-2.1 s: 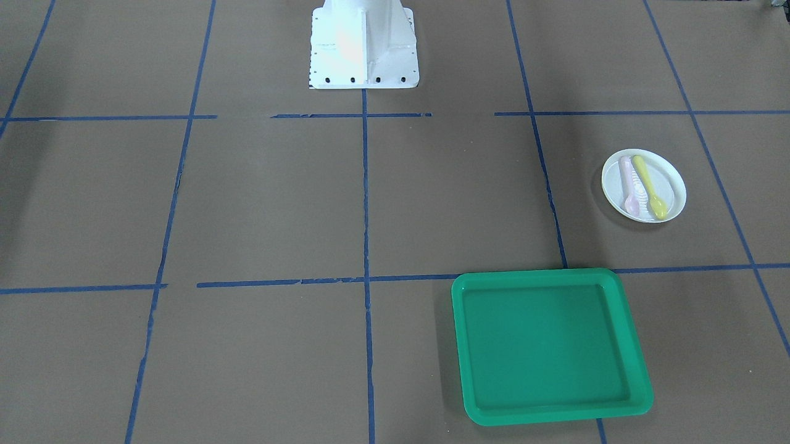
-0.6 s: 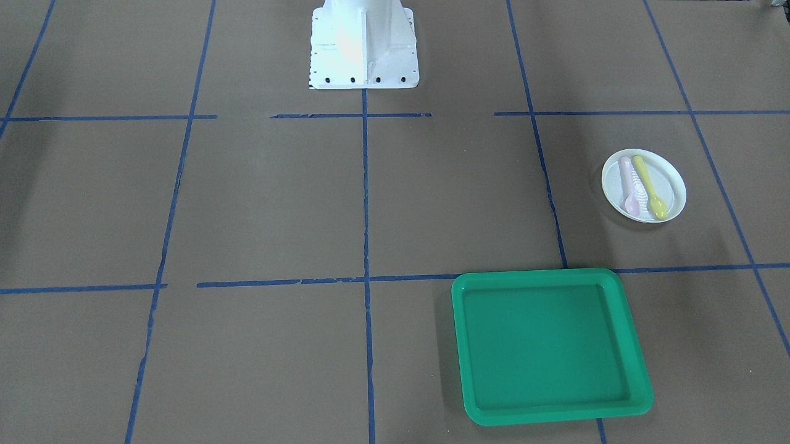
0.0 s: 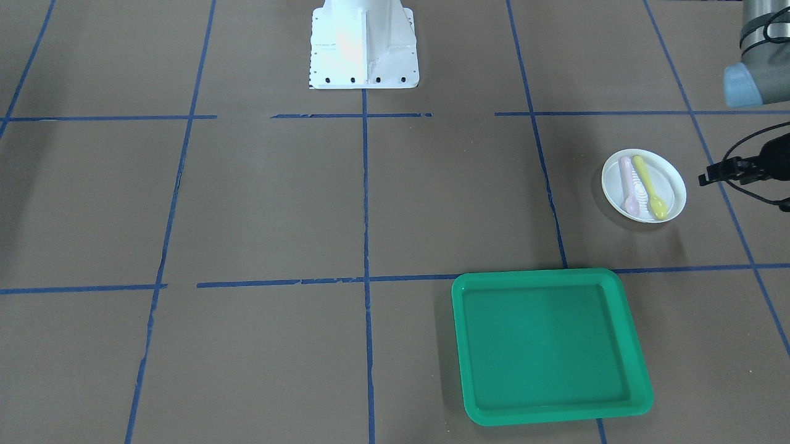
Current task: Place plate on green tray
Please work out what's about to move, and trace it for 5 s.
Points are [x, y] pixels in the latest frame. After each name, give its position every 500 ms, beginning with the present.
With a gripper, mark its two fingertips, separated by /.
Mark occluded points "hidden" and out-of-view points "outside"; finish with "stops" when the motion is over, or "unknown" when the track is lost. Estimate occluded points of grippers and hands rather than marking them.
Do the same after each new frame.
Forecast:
white plate: [643, 186] [643, 186] [643, 186] [643, 186] [645, 187] [648, 187] [644, 187] [649, 197] [657, 222] [651, 260] [632, 302]
yellow plastic spoon: [649, 187] [649, 187] [649, 187] [649, 187] [651, 188] [655, 189] [651, 188] [656, 197] [662, 221] [654, 257] [633, 297]
pink plastic spoon: [628, 185] [628, 185] [628, 185] [628, 185] [630, 186] [634, 187] [630, 188] [635, 201] [643, 230] [638, 269] [619, 313]
robot's left gripper: [739, 180]/[702, 181] [699, 179]/[661, 178] [710, 170]/[673, 167] [709, 180]/[674, 178] [704, 187]/[671, 186] [691, 189]/[678, 189] [682, 187]/[681, 187] [684, 186]/[683, 186] [695, 207]/[694, 207] [693, 239]/[693, 240] [680, 282]/[679, 283]

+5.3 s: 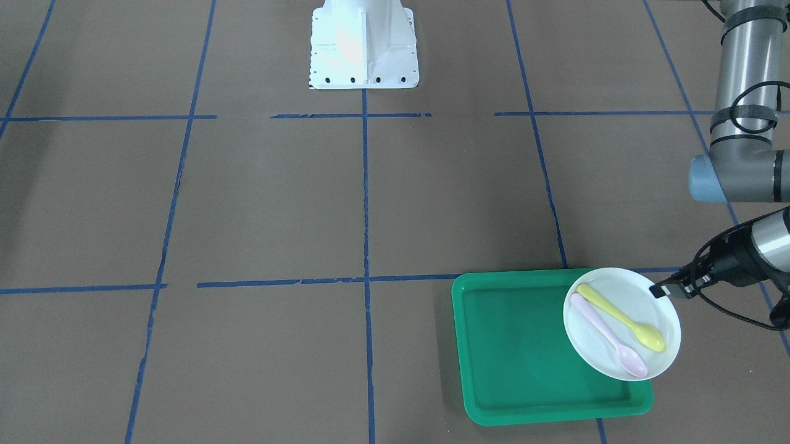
white plate: [622, 323] [574, 331] [551, 335] [543, 337] [537, 338] stops
yellow plastic spoon: [622, 318] [576, 327] [553, 331] [544, 332] [537, 333] stops
pink plastic spoon: [610, 335] [562, 343] [539, 346] [533, 348] stops
robot's left gripper: [655, 292]/[654, 292] [604, 307]/[603, 307] [578, 307]/[577, 307] [582, 308]/[578, 310] [623, 303]/[599, 318] [673, 278]/[640, 289] [741, 241]/[702, 245] outside/[774, 170] outside outside outside

